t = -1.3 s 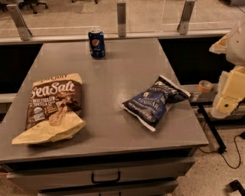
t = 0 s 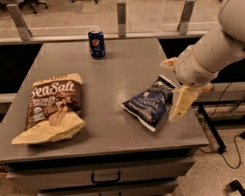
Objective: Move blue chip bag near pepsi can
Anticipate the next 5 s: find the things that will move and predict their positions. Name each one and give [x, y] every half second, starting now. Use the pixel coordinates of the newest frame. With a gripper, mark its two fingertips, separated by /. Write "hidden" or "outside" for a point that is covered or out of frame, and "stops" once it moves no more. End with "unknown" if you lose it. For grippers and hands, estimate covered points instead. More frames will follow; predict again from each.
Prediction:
blue chip bag: [155, 102] [155, 102] [153, 100] [152, 98] [152, 98] [152, 98] [155, 83] [155, 47] [145, 30] [135, 32] [130, 39]
robot gripper with yellow fingers: [160, 64]/[172, 120] [149, 81]/[162, 121] [145, 91]/[157, 117] [147, 91]/[156, 111] [147, 91]/[155, 109] [147, 91]/[155, 109] [152, 75]/[158, 93] [152, 38]/[158, 59] [142, 20]/[147, 41] [134, 24]/[138, 42] [129, 30]/[132, 48]

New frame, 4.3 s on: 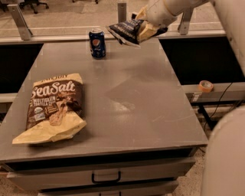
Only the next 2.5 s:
blue chip bag: [137, 30] [132, 37] [126, 47] [121, 56] stops
robot gripper with yellow fingers: [135, 21]/[139, 41] [131, 28]/[134, 46] [122, 35]/[127, 53] [113, 33]/[123, 64] [117, 26]/[129, 70] [141, 18]/[148, 70]

